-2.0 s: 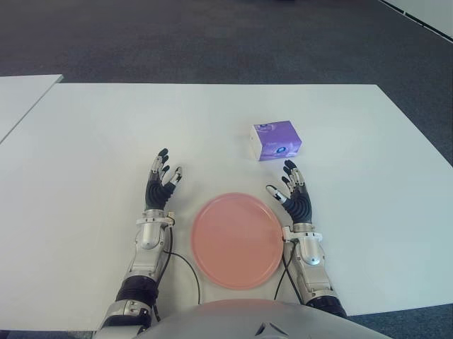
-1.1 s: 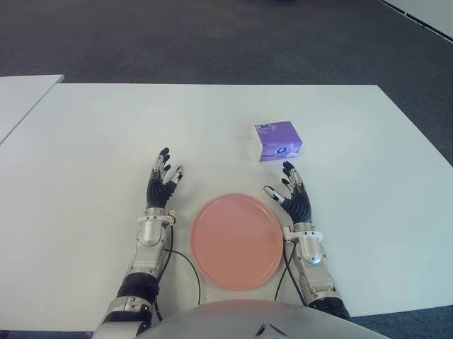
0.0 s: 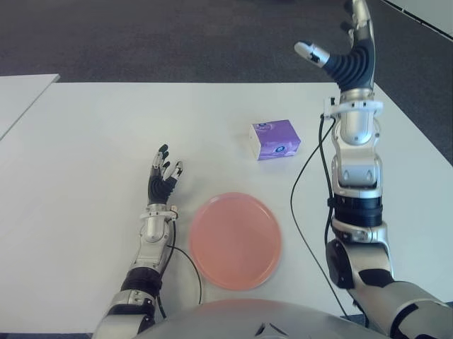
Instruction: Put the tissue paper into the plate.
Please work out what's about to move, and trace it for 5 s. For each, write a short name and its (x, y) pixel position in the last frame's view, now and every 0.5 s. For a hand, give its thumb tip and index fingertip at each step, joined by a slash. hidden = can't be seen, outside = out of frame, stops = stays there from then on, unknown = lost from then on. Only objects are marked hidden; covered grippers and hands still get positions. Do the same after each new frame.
right robot hand: (296, 46)/(352, 0) (291, 15)/(349, 0) (273, 22)/(314, 0) (265, 98)/(276, 69) (269, 129)/(273, 105) (269, 137)/(272, 111) (268, 143)/(271, 117) (268, 149)/(270, 122) (264, 150)/(264, 124) (261, 153)/(261, 125) (258, 155)/(259, 126)

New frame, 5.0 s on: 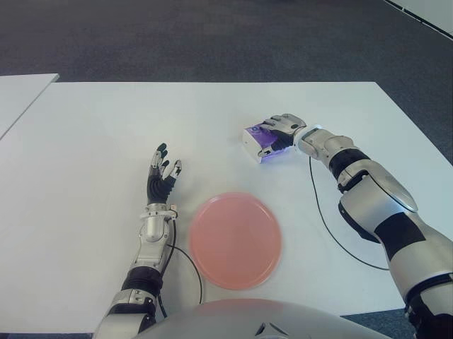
purple tissue pack: (268, 141) (268, 142) (268, 142) (271, 144) (269, 144) (268, 144) (265, 145) (264, 149) (263, 151) (261, 154) (260, 155)
left robot hand: (179, 162)/(165, 145) (178, 162)/(163, 145) (176, 163)/(161, 146) (174, 165)/(159, 148) (171, 165)/(154, 149) (170, 165)/(154, 149) (170, 166)/(154, 150) stops
right robot hand: (258, 155)/(259, 126) (258, 159)/(258, 129) (260, 161)/(260, 130) (265, 164)/(263, 132) (264, 164)/(261, 132) (259, 166)/(259, 132) (255, 169)/(257, 134) (254, 170)/(258, 135) (252, 171)/(257, 137) (250, 171)/(256, 140) (249, 172)/(255, 141)

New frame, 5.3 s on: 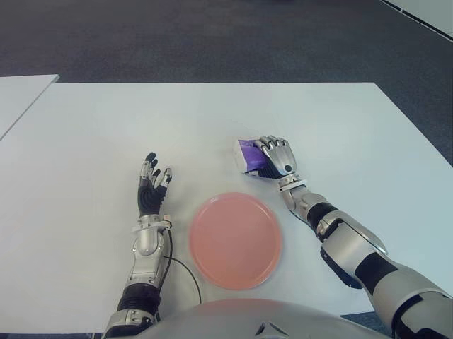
purple tissue pack: (259, 156) (256, 145) (252, 135) (248, 114) (239, 113) (226, 130) (227, 162) (238, 203) (247, 218) stops
right robot hand: (248, 173)/(255, 142) (242, 163)/(255, 132) (236, 152)/(255, 123) (230, 132)/(258, 104) (222, 134)/(249, 102) (211, 157)/(230, 114) (221, 190)/(226, 143) (245, 231)/(232, 183) (259, 245)/(239, 198) (260, 242)/(241, 197) (258, 241)/(239, 198)

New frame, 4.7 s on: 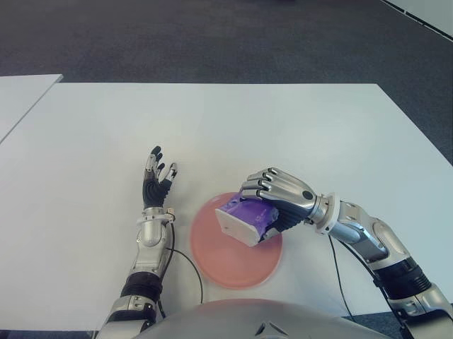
purple tissue pack: (249, 217) (247, 218) (244, 219) (242, 223) (243, 228) (243, 232) (243, 233) (244, 233) (246, 234) (248, 235) (250, 234)
right robot hand: (259, 241)/(240, 197) (257, 241)/(238, 198) (253, 241)/(235, 199) (250, 246)/(234, 204) (250, 252)/(235, 210) (250, 256)/(236, 213) (249, 257)/(237, 213) (247, 257)/(238, 213) (247, 257)/(235, 210) (248, 257)/(230, 206) (247, 243)/(227, 191)

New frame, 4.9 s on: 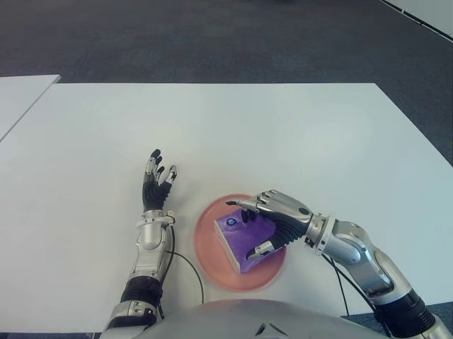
purple tissue pack: (250, 236) (251, 229) (253, 223) stops
right robot hand: (248, 256)/(226, 203) (243, 191)/(229, 143) (244, 133)/(235, 87) (268, 101)/(255, 49) (300, 81)/(300, 52) (303, 101)/(312, 85) (279, 139)/(290, 125) (275, 153)/(291, 140) (274, 161)/(290, 148) (276, 168)/(292, 155) (279, 176)/(296, 160)

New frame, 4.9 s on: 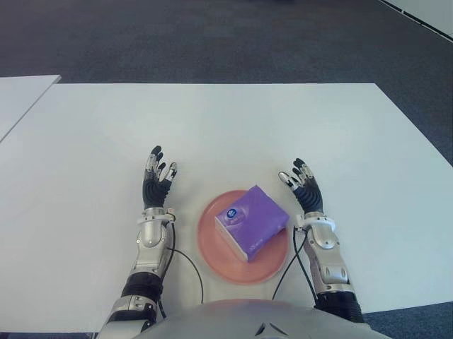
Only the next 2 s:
right robot hand: (280, 174)/(297, 160) (277, 185)/(292, 163) (270, 182)/(285, 157) (268, 181)/(283, 156) (266, 180)/(283, 155)

